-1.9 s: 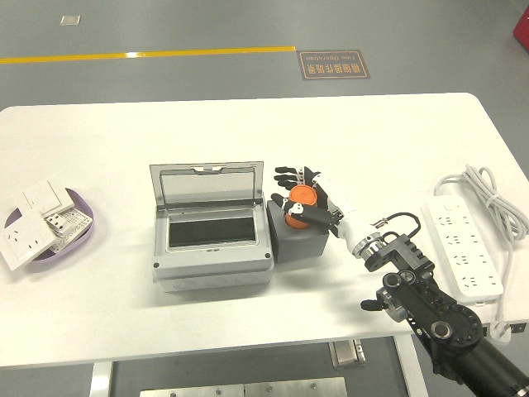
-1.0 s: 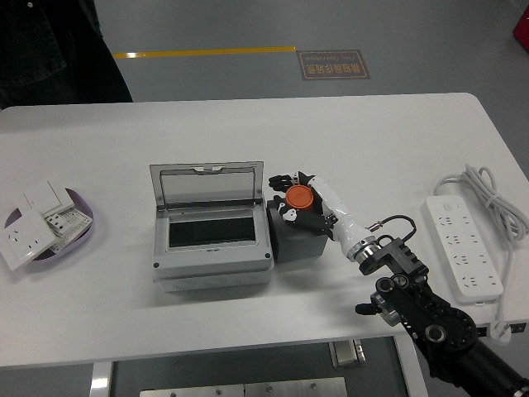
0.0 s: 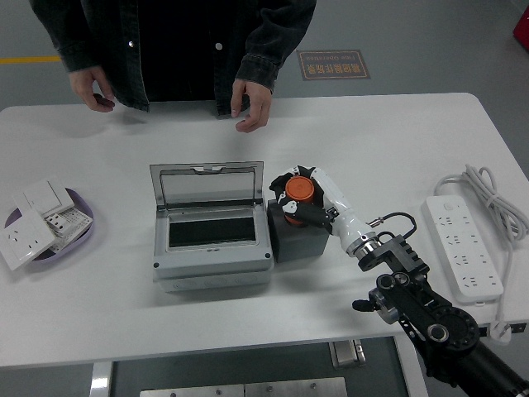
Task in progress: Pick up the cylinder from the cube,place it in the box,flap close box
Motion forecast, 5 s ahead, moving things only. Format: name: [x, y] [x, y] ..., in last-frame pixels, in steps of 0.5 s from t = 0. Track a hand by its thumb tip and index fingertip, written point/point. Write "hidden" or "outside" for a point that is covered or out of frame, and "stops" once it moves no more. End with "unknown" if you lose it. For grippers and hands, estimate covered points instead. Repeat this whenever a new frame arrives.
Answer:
orange cylinder: [298, 199] [263, 192] [236, 205] [230, 222] [227, 227] hidden hidden hidden hidden hidden hidden
grey box with transparent flap: [212, 227] [212, 227] [212, 227] [212, 227] [214, 227] [214, 227] [214, 227] [214, 227] [214, 227] [213, 235] [212, 244]
black and white robot hand: [276, 191]/[272, 183] [239, 195]/[231, 182] [210, 215]/[203, 193] [207, 235]/[199, 208] [205, 241]/[193, 212] [189, 234]/[181, 208] [154, 227]/[148, 208] [184, 165]/[180, 149] [209, 154]/[205, 139] [208, 187]/[203, 170] [198, 218]/[191, 200]
human hand on the left: [112, 98]/[111, 109] [152, 146]/[139, 178] [172, 164]/[152, 207] [177, 164]/[154, 208] [179, 164]/[156, 208] [181, 164]/[156, 208] [181, 164]/[155, 208] [181, 164]/[156, 208] [180, 163]/[156, 208] [180, 167]/[156, 210] [168, 153]/[143, 191]
human hand on the right: [234, 114]/[238, 128] [233, 146]/[262, 165] [235, 160]/[268, 188] [239, 161]/[266, 195] [241, 161]/[268, 197] [241, 161]/[268, 197] [241, 161]/[268, 196] [241, 161]/[267, 195] [241, 160]/[266, 196] [240, 162]/[268, 193] [237, 161]/[262, 186]

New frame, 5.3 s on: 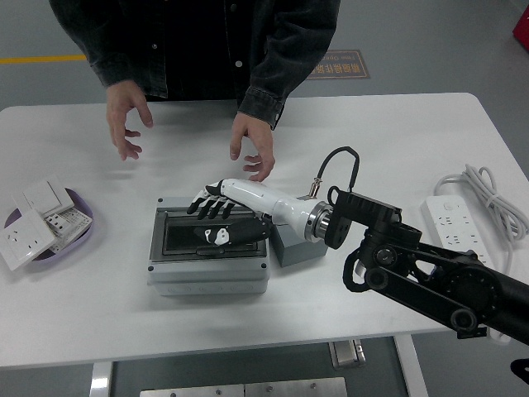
black and white robot hand: [195, 230]/[188, 212] [270, 158]/[266, 138] [320, 176]/[313, 150] [325, 177]/[328, 156] [327, 182]/[333, 156] [329, 170]/[334, 144] [332, 162]/[336, 139] [337, 159]/[340, 137] [341, 156]/[345, 134] [345, 156]/[348, 135] [333, 155]/[336, 134]
human hand on the left: [150, 126]/[125, 159] [69, 66]/[63, 94] outside outside outside outside outside outside outside outside outside
human hand on the right: [233, 158]/[251, 179] [162, 91]/[174, 108] outside outside outside outside outside outside outside outside outside

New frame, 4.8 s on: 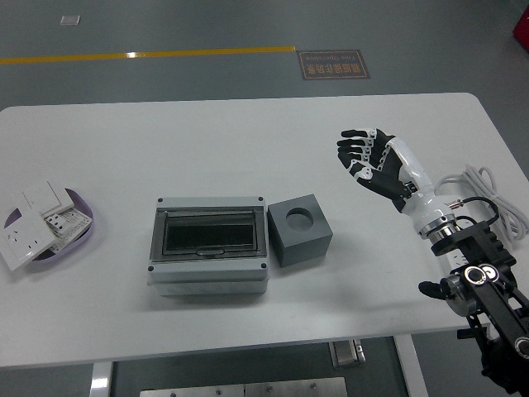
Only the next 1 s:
black and white robot hand: [339, 154]/[342, 134] [324, 157]/[326, 135] [321, 170]/[322, 139]

